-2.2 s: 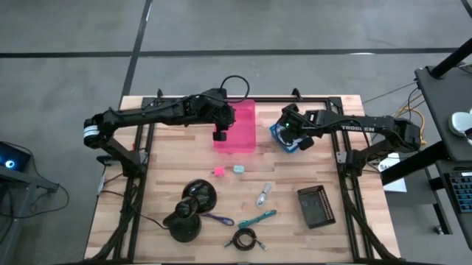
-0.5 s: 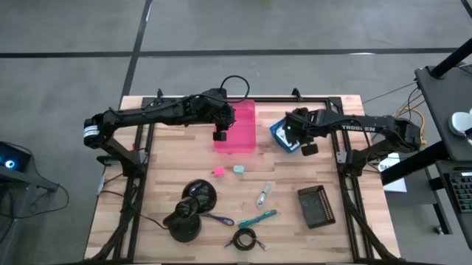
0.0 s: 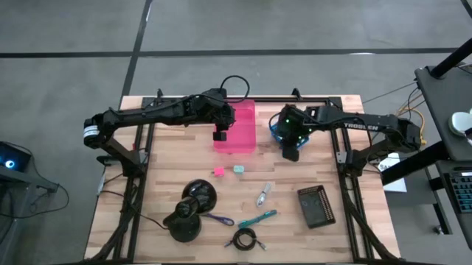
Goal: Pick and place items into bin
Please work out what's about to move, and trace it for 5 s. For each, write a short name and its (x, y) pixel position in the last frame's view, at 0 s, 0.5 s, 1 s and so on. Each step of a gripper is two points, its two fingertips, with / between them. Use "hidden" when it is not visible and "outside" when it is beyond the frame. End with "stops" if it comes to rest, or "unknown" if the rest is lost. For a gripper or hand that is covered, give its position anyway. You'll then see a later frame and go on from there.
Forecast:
white coiled cable: (263, 194) (263, 194) (263, 194) (263, 194) (263, 194) (263, 194) (264, 194) (263, 191) (259, 173) (249, 131) (245, 119)
robot's right gripper: (279, 149)/(280, 145) (274, 174)/(273, 170) (274, 191)/(269, 184) (270, 193)/(265, 187) (269, 189)/(264, 184) (269, 190)/(266, 187) (271, 189)/(268, 186) (269, 185)/(269, 185) (264, 172)/(264, 172) (255, 132)/(255, 132) (246, 120)/(246, 120)

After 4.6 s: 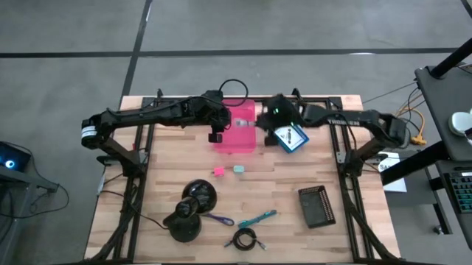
white coiled cable: (247, 123) (244, 119) (242, 114) (240, 116) (240, 120) stops
robot's right gripper: (254, 125)/(254, 125) (246, 119)/(246, 119) (247, 111)/(247, 110) (248, 111)/(249, 107) (265, 129)/(265, 126) (275, 177)/(273, 174) (273, 196)/(270, 189) (273, 213)/(268, 203) (271, 218)/(267, 208) (274, 217)/(271, 207) (274, 215)/(272, 210)

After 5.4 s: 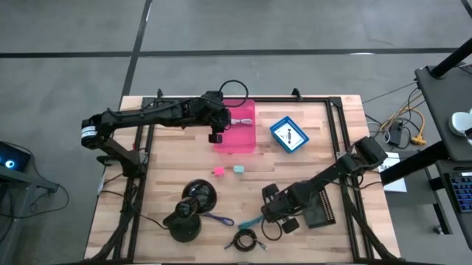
teal pen: (257, 219) (263, 199) (256, 162) (250, 128) (242, 113) (237, 106) (236, 105) (236, 107) (236, 108) (237, 110) (237, 114)
robot's right gripper: (273, 213)/(273, 213) (280, 196)/(279, 195) (275, 158)/(274, 157) (267, 128)/(267, 127) (252, 114)/(252, 113) (249, 107)/(249, 106) (251, 108)/(251, 108) (251, 109)/(251, 109) stops

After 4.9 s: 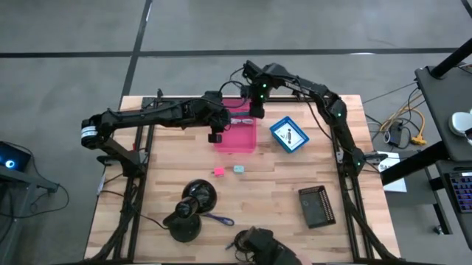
robot's left gripper: (229, 112)/(229, 120) (228, 111)/(229, 119) (228, 111)/(229, 119) (229, 111)/(229, 119) (232, 109)/(232, 117) (235, 115)/(236, 123) (235, 142)/(235, 150) (232, 155)/(232, 163) (224, 160)/(224, 168) (219, 163)/(220, 170) (220, 167)/(221, 174)
robot's right gripper: (251, 112)/(251, 109) (247, 111)/(247, 108) (262, 110)/(262, 106) (273, 128)/(274, 125) (278, 143)/(278, 140) (273, 145)/(273, 141) (264, 144)/(265, 141) (268, 145)/(268, 142) stops

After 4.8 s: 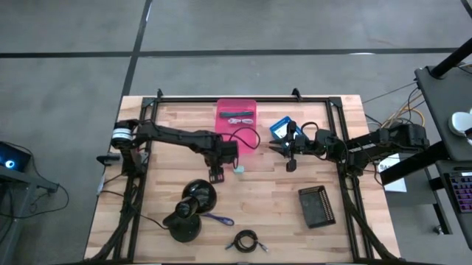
small pink block: hidden hidden hidden hidden hidden (231, 167) (232, 167) (237, 171) (241, 172) stops
robot's left gripper: (219, 165)/(220, 172) (220, 169)/(220, 175) (219, 169)/(220, 176) (219, 171)/(219, 177) (220, 168)/(220, 174) (229, 166)/(229, 172) (232, 166)/(231, 172) (238, 171)/(236, 177) (241, 172)/(239, 178) stops
robot's right gripper: (268, 146)/(268, 143) (268, 146)/(268, 143) (268, 146)/(268, 143) (268, 146)/(268, 143) (272, 164)/(270, 160) (273, 182)/(272, 179) (266, 188)/(264, 183) (259, 185)/(256, 179) (244, 181)/(241, 176) (242, 177)/(239, 171) (243, 176)/(239, 171)

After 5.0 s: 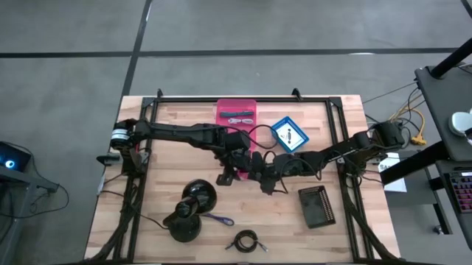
small pink block: (243, 173) (243, 173) (244, 171) (261, 172) (286, 176) (304, 186) (310, 195) (310, 197) hidden (313, 202) (313, 202)
robot's left gripper: (243, 172)/(241, 179) (244, 172)/(241, 179) (232, 169)/(229, 177) (232, 149)/(230, 159) (231, 141)/(229, 151) (231, 142)/(229, 152) (229, 143)/(227, 153) (229, 141)/(227, 150) (230, 140)/(229, 150) (228, 137)/(226, 146) (202, 121)/(202, 132)
robot's right gripper: (243, 176)/(239, 171) (242, 175)/(240, 171) (245, 172)/(243, 167) (260, 176)/(258, 170) (287, 179)/(286, 172) (305, 190)/(305, 184) (312, 199)/(313, 193) (312, 201)/(313, 192) (298, 190)/(300, 180) (276, 182)/(278, 171) (273, 177)/(275, 167)

